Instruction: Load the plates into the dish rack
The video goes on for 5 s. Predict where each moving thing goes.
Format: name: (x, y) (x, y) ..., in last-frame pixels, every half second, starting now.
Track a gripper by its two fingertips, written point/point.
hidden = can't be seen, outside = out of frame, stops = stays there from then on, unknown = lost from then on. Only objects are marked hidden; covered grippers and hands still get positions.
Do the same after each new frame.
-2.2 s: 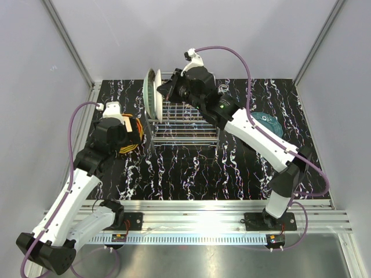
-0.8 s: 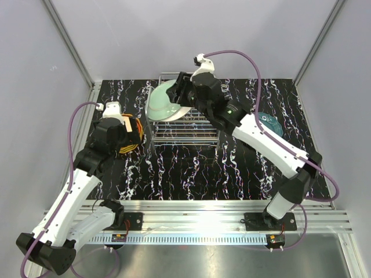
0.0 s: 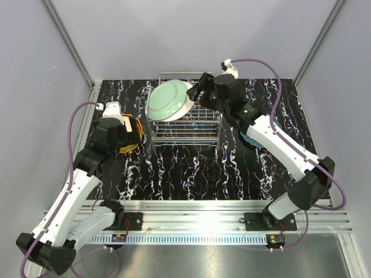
pale green plate: (166, 100) (166, 100) (166, 100) (166, 100) (164, 99) (162, 99) (162, 99) (160, 96) (156, 95) (154, 95) (152, 94)
white plate with patterned rim: (173, 102) (173, 102) (173, 102) (173, 102) (170, 100) (168, 99) (167, 98) (165, 96) (162, 95) (159, 94) (157, 94)
robot's left gripper: (114, 133)/(137, 131) (112, 132)/(135, 129) (113, 130)/(135, 128) (113, 130)/(136, 128) (113, 130)/(136, 128) (113, 130)/(136, 128) (124, 112)/(148, 115) (139, 106)/(162, 113) (131, 106)/(155, 112) (132, 106)/(155, 111) (132, 106)/(152, 110)
robot's right gripper: (189, 92)/(202, 97) (192, 96)/(200, 100) (191, 97)/(199, 102) (186, 98)/(194, 101) (180, 89)/(187, 92) (175, 92)/(183, 94) (173, 91)/(182, 94) (169, 83)/(176, 86) (163, 80)/(169, 83) (157, 79)/(164, 82) (155, 79)/(161, 82)

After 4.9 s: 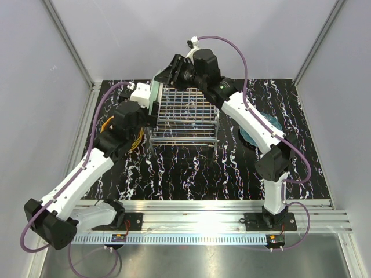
pale green plate: (153, 94) (147, 93) stops
robot's left gripper: (132, 106)/(153, 110) (131, 103)/(147, 105) (130, 106)/(146, 106) (126, 108)/(144, 108) (119, 106)/(140, 106) stops
robot's right gripper: (155, 79)/(162, 82) (154, 79)/(161, 82) (153, 79)/(158, 81) (148, 79)/(154, 81) (147, 82)/(152, 83) (147, 93)/(149, 94) (149, 93)/(151, 94) (145, 95)/(149, 95) (142, 95)/(149, 95) (140, 94)/(151, 94) (142, 91)/(158, 90)

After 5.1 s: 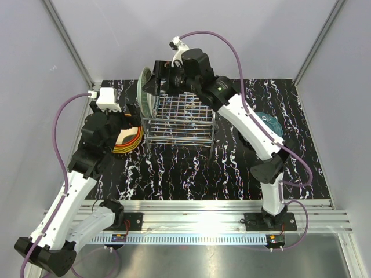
robot's left gripper: (116, 106)/(139, 107) (111, 107)/(136, 106) (110, 106)/(134, 106) (111, 106)/(136, 107) (111, 106)/(136, 107) (112, 106)/(136, 107) (112, 106)/(137, 107) (113, 106)/(137, 107) (110, 108)/(135, 107) (100, 114)/(126, 112) (100, 114)/(125, 112)
robot's right gripper: (144, 89)/(160, 88) (194, 110)/(208, 109) (217, 114)/(229, 115) (213, 114)/(223, 114) (215, 114)/(216, 114) (218, 111)/(219, 111) (221, 109)/(223, 109) (217, 104)/(225, 104) (243, 108)/(254, 110) (244, 131)/(257, 135) (238, 132)/(253, 135)

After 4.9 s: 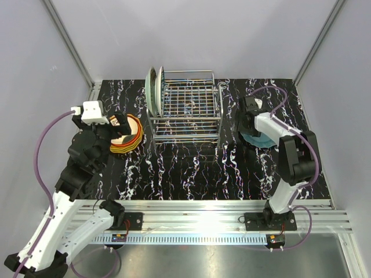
teal scalloped plate: (261, 130) (261, 130) (264, 130) (266, 129) (267, 129) (263, 129) (252, 130) (249, 133) (248, 137) (248, 125) (249, 105)
robot's right gripper: (238, 132)/(253, 135) (240, 130)/(254, 131) (242, 129)/(255, 129) (248, 127)/(252, 127) (250, 128)/(253, 128) (250, 117)/(252, 117) (251, 114)/(252, 114) (252, 120)/(252, 120) (251, 122)/(252, 122) (254, 116)/(254, 116) (260, 90)/(260, 90)

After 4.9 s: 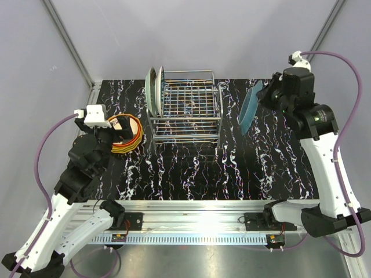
teal scalloped plate: (250, 108) (243, 91) (228, 86) (209, 85) (191, 85) (178, 83) (174, 82) (172, 87) (170, 89) (167, 90) (166, 91)
robot's right gripper: (259, 93)/(259, 93) (254, 73)/(254, 73) (239, 65)/(239, 65) (214, 63)/(214, 63) (192, 61)/(192, 61) (182, 65)/(182, 65) (179, 60)/(179, 61) (177, 66)/(178, 66) (175, 70)/(175, 70) (168, 72)/(168, 72) (164, 73)/(164, 73)

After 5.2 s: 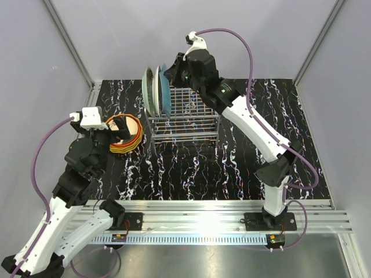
robot's left gripper: (98, 117)/(125, 115) (99, 116)/(125, 115) (99, 116)/(126, 115) (99, 116)/(126, 115) (97, 117)/(124, 114) (95, 119)/(120, 114) (103, 126)/(125, 121) (101, 132)/(121, 124) (103, 140)/(121, 131) (106, 141)/(119, 133) (108, 140)/(117, 134)
robot's right gripper: (166, 74)/(166, 74) (164, 76)/(165, 76) (161, 80)/(165, 80) (159, 81)/(166, 81) (169, 91)/(182, 89) (208, 120)/(221, 118) (222, 135)/(232, 135) (229, 141)/(239, 141) (229, 140)/(237, 140) stops

